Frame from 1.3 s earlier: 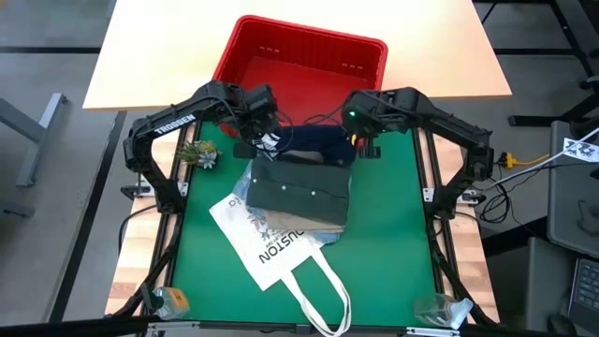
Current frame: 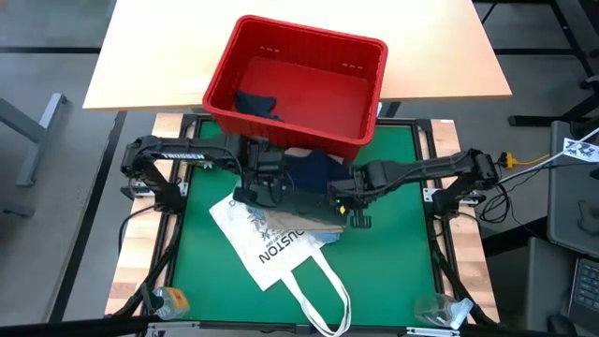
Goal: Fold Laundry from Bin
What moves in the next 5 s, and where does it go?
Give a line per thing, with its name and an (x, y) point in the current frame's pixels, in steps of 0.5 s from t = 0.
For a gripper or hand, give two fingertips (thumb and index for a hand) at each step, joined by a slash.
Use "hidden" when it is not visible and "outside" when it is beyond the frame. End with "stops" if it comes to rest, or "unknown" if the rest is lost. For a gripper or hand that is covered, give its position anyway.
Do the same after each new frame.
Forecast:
navy boxer briefs with lettered waistband: (303, 175) (302, 180) (301, 186) (299, 190) stops
robot's left gripper: (260, 172)/(259, 173) (250, 193)/(249, 194) (255, 195)/(253, 201) (253, 193)/(250, 204) (247, 195)/(243, 206) (253, 193)/(250, 205) (262, 174)/(263, 185) (261, 174)/(262, 184) (265, 171)/(267, 181) (263, 163)/(265, 171) (260, 152)/(263, 160)
robot's right gripper: (352, 199)/(352, 199) (344, 212)/(344, 212) (342, 217)/(342, 214) (343, 222)/(342, 212) (343, 219)/(343, 209) (327, 216)/(327, 206) (344, 230)/(344, 220) (347, 229)/(347, 219) (331, 189)/(332, 179) (343, 191)/(345, 181) (348, 186)/(350, 176)

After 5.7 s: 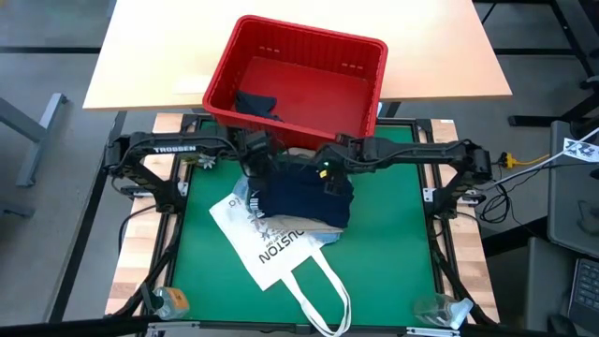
robot's left gripper: (264, 160)/(266, 167) (267, 187)/(268, 194) (262, 203)/(262, 210) (263, 200)/(264, 208) (263, 198)/(264, 206) (261, 171)/(263, 178) (258, 158)/(262, 165) (254, 156)/(257, 163) (263, 188)/(265, 196) (267, 209)/(267, 217) (265, 211)/(265, 219)
robot's right gripper: (327, 169)/(330, 159) (326, 165)/(329, 155) (336, 165)/(339, 155) (336, 159)/(339, 149) (338, 160)/(341, 150) (334, 174)/(336, 164) (340, 198)/(341, 189) (342, 197)/(344, 187) (337, 211)/(338, 201) (337, 224)/(337, 214) (344, 223)/(343, 212)

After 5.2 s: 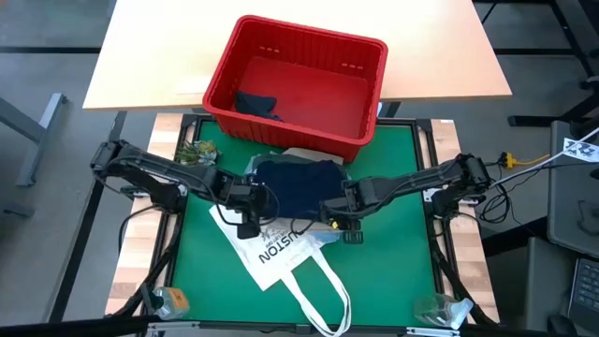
robot's left gripper: (264, 208)/(264, 216) (257, 200)/(257, 208) (266, 189)/(267, 198) (267, 177)/(270, 190) (269, 103)/(278, 114) (246, 73)/(257, 78) (254, 87)/(264, 91) (250, 97)/(260, 100) (248, 104)/(258, 108) (248, 109)/(257, 112) (253, 111)/(255, 112)
robot's right gripper: (345, 222)/(344, 211) (339, 220)/(338, 209) (321, 214)/(321, 203) (319, 215)/(319, 203) (315, 215)/(315, 203) (307, 202)/(307, 191) (306, 189)/(307, 178) stops

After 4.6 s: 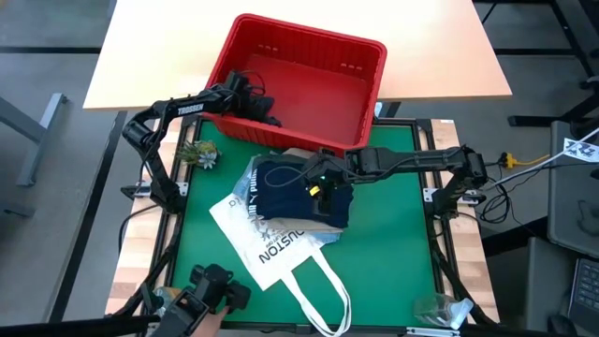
human hand: (228, 307)/(213, 297) (222, 306)/(212, 297) (222, 306)/(205, 301) (224, 308)/(207, 301) (227, 310)/(210, 301) (228, 313)/(212, 302) (226, 318)/(212, 305) (225, 323)/(213, 308) (224, 323)/(214, 308) (224, 320)/(214, 307) (224, 318)/(214, 306)
robot's left gripper: (248, 109)/(257, 112) (254, 109)/(254, 109) (258, 85)/(258, 85) (260, 76)/(261, 76) (248, 89)/(254, 92) (249, 102)/(257, 107) (248, 113)/(256, 117) (247, 118)/(255, 122) (248, 123)/(255, 127) stops

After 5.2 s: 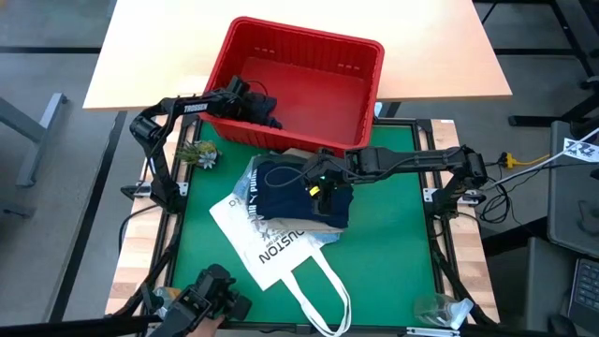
slate blue garment with white tag: (257, 111) (264, 111) (277, 109) (290, 93) (294, 81) (293, 72) (291, 64) (303, 86) (314, 116) (318, 129) (322, 133)
human hand: (224, 316)/(214, 305) (230, 312)/(218, 302) (240, 307)/(221, 296) (243, 305)/(224, 295) (240, 308)/(226, 299) outside outside outside outside outside outside
robot's left gripper: (254, 123)/(257, 125) (259, 122)/(260, 123) (273, 113)/(274, 113) (284, 88)/(285, 88) (287, 75)/(288, 75) (287, 68)/(286, 68) (277, 57)/(277, 58) (286, 78)/(285, 79) (300, 107)/(299, 108) (307, 119)/(306, 119) (312, 126)/(312, 127)
robot's right gripper: (306, 190)/(307, 179) (306, 190)/(307, 179) (306, 190)/(307, 179) (306, 190)/(307, 179) (317, 187)/(318, 176) (337, 165)/(340, 154) (357, 156)/(361, 144) (362, 141)/(367, 130) (345, 150)/(347, 138) (336, 159)/(338, 146) (329, 160)/(333, 148)

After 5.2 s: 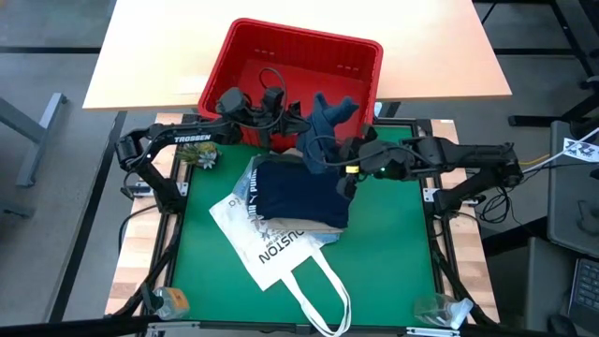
slate blue garment with white tag: (324, 134) (324, 139) (326, 151) (336, 183) (348, 202) (342, 205) stops
robot's left gripper: (312, 126)/(312, 127) (312, 129)/(311, 129) (313, 137)/(309, 140) (321, 150)/(315, 157) (317, 174)/(311, 180) (290, 203)/(283, 204) (305, 210)/(299, 215) (318, 210)/(312, 219) (300, 215)/(295, 225) (295, 211)/(290, 220) (294, 212)/(291, 217)
robot's right gripper: (328, 161)/(333, 150) (327, 158)/(331, 149) (339, 164)/(339, 164) (357, 189)/(357, 189) (372, 201)/(372, 201) (373, 200)/(373, 200) (375, 203)/(374, 203) (366, 205)/(366, 204) (365, 204)/(365, 204) (364, 201)/(364, 200) (363, 196)/(363, 195)

